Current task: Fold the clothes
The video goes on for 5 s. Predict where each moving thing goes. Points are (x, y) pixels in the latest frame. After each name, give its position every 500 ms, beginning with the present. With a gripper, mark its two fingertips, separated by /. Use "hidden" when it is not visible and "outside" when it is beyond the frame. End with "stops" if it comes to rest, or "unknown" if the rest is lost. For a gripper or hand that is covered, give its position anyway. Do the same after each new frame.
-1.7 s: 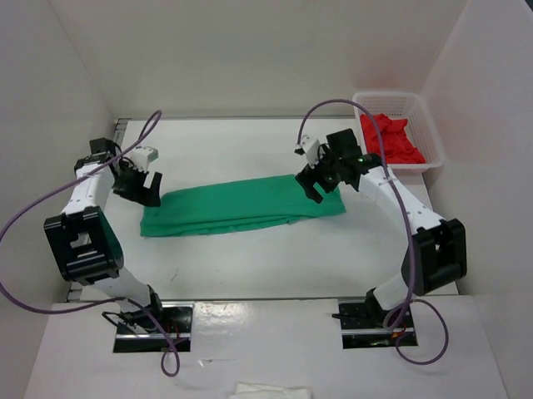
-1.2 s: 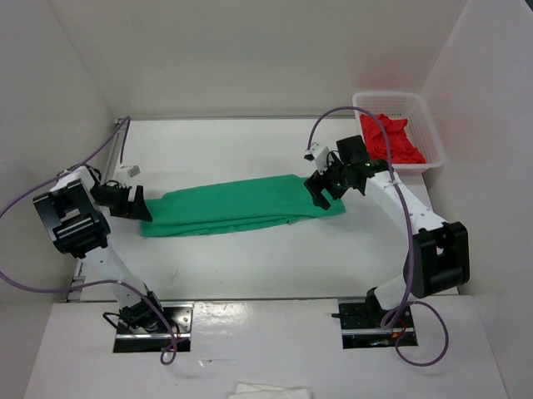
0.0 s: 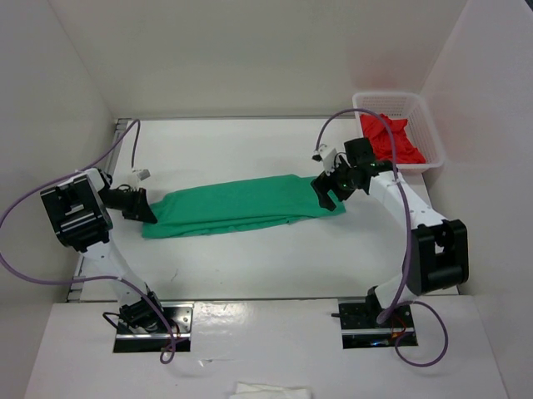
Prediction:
robot's left gripper: (157, 222)/(157, 222) (157, 222)/(157, 222) (158, 224)/(158, 224) (158, 224)/(158, 224) (158, 224)/(158, 224) (158, 224)/(159, 224) (167, 224)/(168, 224) (169, 223)/(170, 223) (170, 225)/(170, 225) (170, 225)/(170, 225) (154, 216)/(165, 219)
robot's right gripper: (321, 205)/(337, 188) (326, 213)/(341, 201) (333, 208)/(348, 200) (328, 208)/(342, 201) (327, 203)/(334, 200) (332, 203)/(332, 203) (343, 181)/(343, 181) (309, 165)/(309, 165) (300, 172)/(300, 172) (341, 193)/(342, 193) (346, 192)/(361, 184)

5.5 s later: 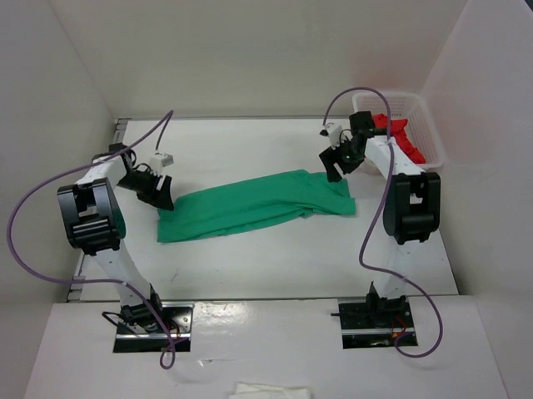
green shirt: (252, 204) (252, 204) (252, 204) (252, 204) (252, 204) (253, 204) (254, 204) (225, 202) (221, 200) (237, 198) (255, 197)
robot's left gripper: (163, 203)/(174, 209) (172, 204)/(183, 211) (168, 202)/(180, 211) (157, 215)/(174, 221) (162, 215)/(178, 219) (177, 211)/(188, 214) (191, 215)/(191, 215) (151, 201)/(151, 201) (147, 186)/(147, 186) (196, 170)/(196, 170) (248, 158)/(248, 158)
robot's right gripper: (329, 180)/(343, 169) (322, 192)/(334, 180) (324, 193)/(337, 179) (324, 199)/(337, 185) (322, 198)/(334, 183) (320, 198)/(332, 184) (320, 199)/(332, 184) (320, 200)/(332, 186) (320, 201)/(332, 188) (320, 200)/(332, 186) (332, 195)/(347, 184)

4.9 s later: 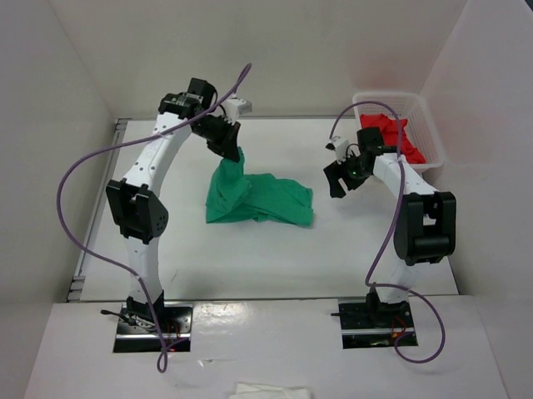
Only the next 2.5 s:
green shirt: (253, 196) (263, 198) (267, 199) (271, 201) stops
robot's left gripper: (239, 161)/(239, 161) (282, 178)/(282, 178) (290, 179)/(290, 179) (297, 177)/(308, 190) (286, 154)/(302, 172) (146, 166)/(178, 174)
robot's right gripper: (331, 195)/(346, 184) (336, 193)/(351, 183) (336, 193)/(352, 182) (337, 193)/(352, 182) (341, 183)/(361, 173) (362, 168)/(392, 165)

